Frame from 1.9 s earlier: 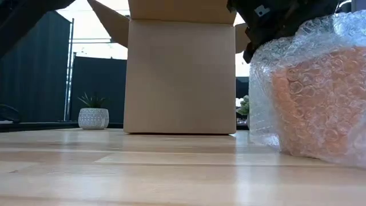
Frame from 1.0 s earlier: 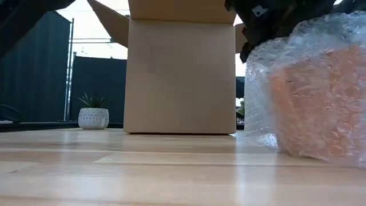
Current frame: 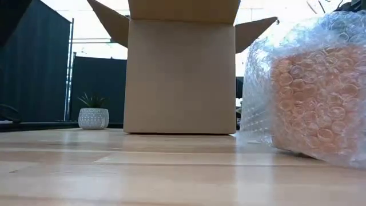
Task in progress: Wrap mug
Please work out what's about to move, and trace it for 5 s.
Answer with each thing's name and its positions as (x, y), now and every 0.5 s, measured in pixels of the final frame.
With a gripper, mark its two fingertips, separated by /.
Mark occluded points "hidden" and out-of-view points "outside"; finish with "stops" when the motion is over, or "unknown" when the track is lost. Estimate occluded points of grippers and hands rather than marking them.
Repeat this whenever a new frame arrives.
orange mug: (316, 103) (322, 103) (328, 103) (335, 104) (333, 103) (332, 103) (331, 102) (330, 102) (321, 103) (318, 106) (319, 106)
bubble wrap sheet: (307, 92) (310, 91) (313, 91) (316, 90) (316, 90) (316, 90) (315, 89) (313, 90) (304, 89) (313, 82) (313, 81)
left gripper: outside outside outside (313, 60)/(330, 50) (315, 59)/(331, 49) (315, 58)/(331, 48) (317, 57)/(333, 47) (315, 60)/(330, 49) (307, 14)/(313, 9) (306, 62)/(323, 51) (304, 48)/(322, 39)
right gripper: (329, 49)/(345, 51) (334, 49)/(350, 51) (338, 49)/(354, 51) (343, 49)/(359, 51) (343, 49)/(359, 51) (343, 49)/(359, 51) (343, 47)/(359, 50) (341, 49)/(357, 51) (332, 49)/(349, 51) (332, 54)/(349, 56) (335, 54)/(352, 56)

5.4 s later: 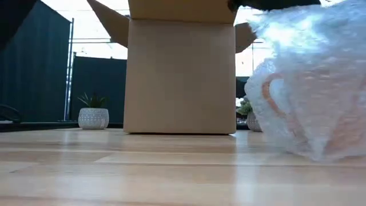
orange mug: (320, 105) (320, 106) (320, 106) (319, 106) (319, 106) (309, 106) (295, 106) (296, 105) (299, 106) (300, 108) (301, 109)
bubble wrap sheet: (312, 80) (311, 80) (310, 79) (310, 78) (311, 78) (303, 78) (293, 79) (296, 79) (298, 78) (298, 82) (298, 86)
left gripper: (303, 37)/(320, 30) (302, 63)/(320, 56) (303, 68)/(321, 60) (304, 69)/(323, 62) (306, 69)/(324, 62) (297, 68)/(316, 61) (281, 66)/(301, 60) (277, 58)/(289, 49) (278, 9)/(292, 3) (284, 37)/(300, 32) (289, 66)/(309, 62)
right gripper: (337, 54)/(355, 56) (337, 56)/(355, 57) (337, 56)/(355, 57) outside outside outside (340, 51)/(355, 50) (329, 51)/(346, 54) (325, 54)/(342, 57) (323, 56)/(340, 60) (321, 57)/(337, 62)

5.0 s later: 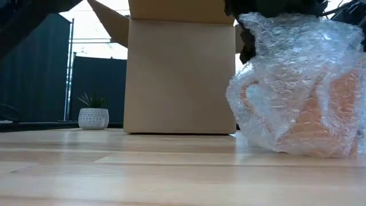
orange mug: (301, 109) (300, 109) (299, 109) (300, 109) (302, 109) (302, 109) (305, 109) (305, 109) (305, 106) (307, 103) (307, 103)
left gripper: (289, 66)/(309, 62) (291, 67)/(311, 63) (291, 67)/(311, 63) (292, 66)/(312, 62) (292, 63)/(312, 59) (292, 63)/(312, 59) (295, 63)/(315, 59) (293, 63)/(313, 59) (290, 60)/(312, 56) (297, 45)/(319, 37) outside

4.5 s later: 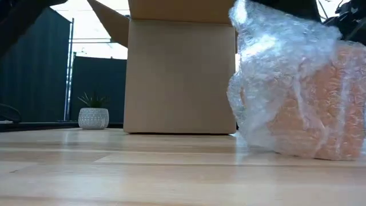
orange mug: (307, 103) (307, 103) (308, 103) (309, 103) (309, 103) (309, 104) (309, 104) (309, 104) (311, 103) (315, 103) (319, 103)
bubble wrap sheet: (297, 83) (293, 82) (289, 81) (290, 82) (297, 86) (304, 90) (306, 93) (306, 94) (307, 95) (311, 96) (314, 96)
left gripper: (297, 45)/(319, 37) outside outside outside outside (290, 33)/(317, 25) (289, 55)/(314, 49) (297, 60)/(318, 53) (303, 62)/(322, 54) (308, 62)/(327, 53) (313, 62)/(332, 53)
right gripper: (323, 54)/(340, 58) (323, 54)/(340, 58) (323, 54)/(340, 58) (323, 54)/(340, 58) outside outside outside (324, 40)/(339, 45) (326, 41)/(341, 45) (330, 43)/(345, 47) (334, 45)/(349, 48)

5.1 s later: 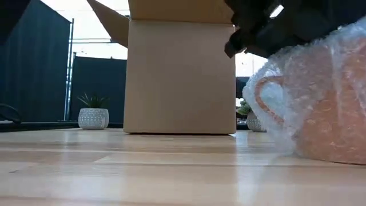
orange mug: (320, 103) (320, 103) (319, 103) (319, 103) (322, 103) (327, 102) (328, 102) (327, 102) (325, 101) (319, 102) (326, 98)
bubble wrap sheet: (315, 96) (314, 96) (314, 96) (314, 97) (317, 97) (322, 96) (323, 96) (322, 97) (320, 98) (315, 97) (321, 94)
left gripper: (314, 62)/(333, 53) (315, 62)/(333, 53) (315, 62)/(334, 53) (316, 62)/(335, 53) (320, 62)/(339, 53) (324, 61)/(343, 50) (327, 61)/(346, 50) (327, 61)/(346, 51) (326, 61)/(345, 51) (316, 58)/(337, 48) (313, 6)/(323, 0)
right gripper: (335, 46)/(350, 49) (335, 46)/(350, 49) (335, 46)/(350, 49) (335, 46)/(350, 49) (337, 46)/(353, 49) (342, 45)/(357, 48) (343, 45)/(359, 48) (337, 45)/(353, 48) (331, 46)/(347, 48) (315, 46)/(332, 49) (303, 41)/(320, 46)

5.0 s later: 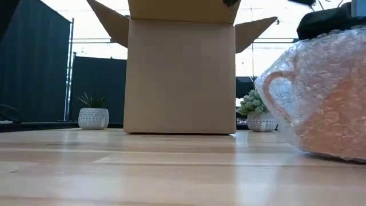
orange mug: (326, 98) (327, 98) (332, 99) (337, 100) (342, 100) (343, 100) (343, 101) (341, 101) (339, 103) (340, 102) (343, 101)
bubble wrap sheet: (321, 94) (321, 96) (326, 96) (331, 96) (335, 96) (336, 96) (336, 97) (335, 98) (333, 99) (333, 99) (336, 96)
left gripper: (313, 6)/(323, 0) (318, 45)/(330, 34) (325, 52)/(335, 43) (331, 60)/(340, 51) (335, 65)/(344, 57) (350, 33)/(357, 26) outside outside (365, 82)/(365, 68) (365, 76)/(365, 62) outside
right gripper: (303, 41)/(320, 46) (306, 42)/(323, 47) (316, 42)/(333, 46) (326, 42)/(344, 45) (335, 41)/(352, 45) outside outside outside outside outside outside

